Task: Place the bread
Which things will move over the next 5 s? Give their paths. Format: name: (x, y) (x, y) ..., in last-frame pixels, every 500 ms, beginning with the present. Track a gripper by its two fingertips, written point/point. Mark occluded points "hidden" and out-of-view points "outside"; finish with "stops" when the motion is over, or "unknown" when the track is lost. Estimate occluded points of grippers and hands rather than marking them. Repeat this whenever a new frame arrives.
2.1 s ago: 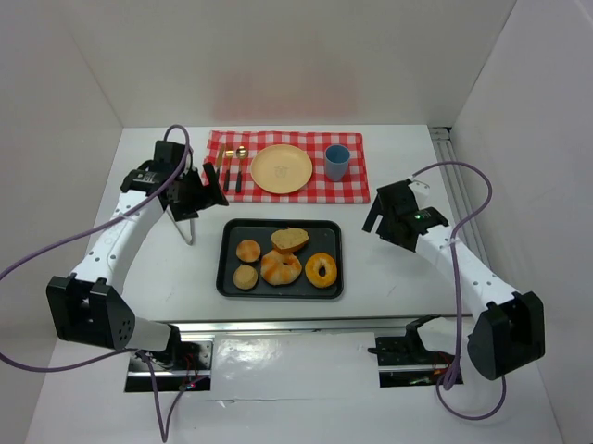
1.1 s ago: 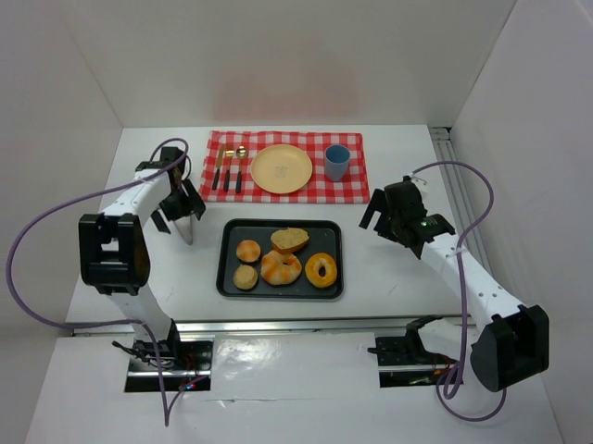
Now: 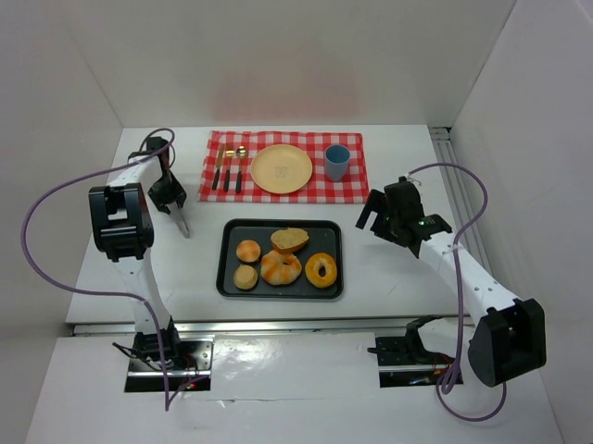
metal tongs: (172, 205) (200, 203) (228, 239) (235, 252) (238, 253) (250, 225) (270, 174) (272, 170) (281, 194) (296, 261) (295, 269)
small glossy orange bun: (248, 251) (248, 251) (248, 251) (248, 251) (249, 249) hidden hidden hidden hidden (274, 161) (274, 161)
robot's left gripper: (168, 212)/(180, 206) (182, 177)/(188, 175) (218, 244)/(233, 245) (222, 257)/(244, 258) (228, 261)/(245, 263) (240, 217)/(252, 217) (265, 166)/(276, 165) (256, 166)/(275, 166) (274, 205)/(295, 209) (282, 260)/(302, 269) (281, 269)/(299, 277)
robot's right gripper: (359, 222)/(387, 234) (358, 224)/(387, 236) (358, 221)/(387, 233) (358, 220)/(386, 232) (358, 220)/(386, 232) (358, 218)/(387, 231) (362, 215)/(391, 228) (364, 215)/(393, 228) (366, 214)/(394, 228) (372, 214)/(401, 228) (371, 215)/(400, 229)

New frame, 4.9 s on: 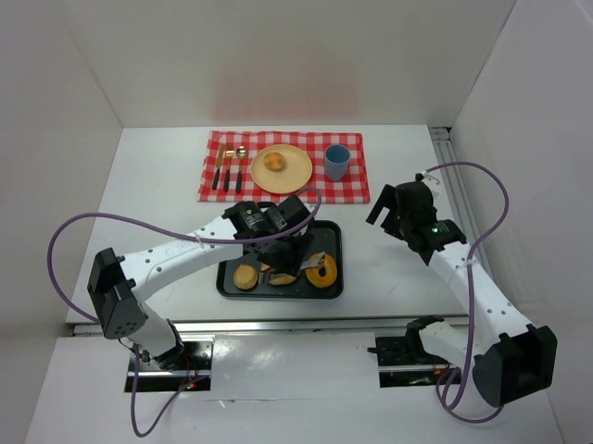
metal tongs: (295, 266) (296, 275) (293, 259) (277, 185) (281, 172) (270, 174) (245, 193) (236, 263) (235, 281) (237, 282) (250, 230)
yellow-orange bagel: (321, 270) (321, 269) (314, 250) (296, 173) (296, 165) stops
robot's left gripper: (279, 267)/(297, 275) (284, 276)/(300, 284) (287, 270)/(297, 275) (264, 182)/(274, 183) (270, 172)/(282, 172) (269, 168)/(286, 168) (233, 195)/(252, 196) (222, 271)/(243, 273) (219, 288)/(243, 289) (227, 292)/(243, 294) (244, 248)/(255, 248)

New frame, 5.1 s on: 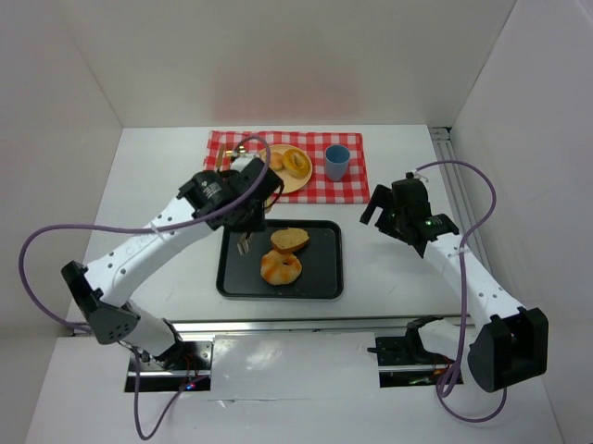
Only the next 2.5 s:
metal tongs: (253, 217) (275, 180) (254, 175) (213, 170) (179, 187) (175, 202)
robot's left gripper: (247, 226)/(258, 226) (270, 186)/(280, 185) (265, 182)/(284, 181) (199, 177)/(219, 172) (162, 194)/(184, 186) (163, 186)/(190, 176)

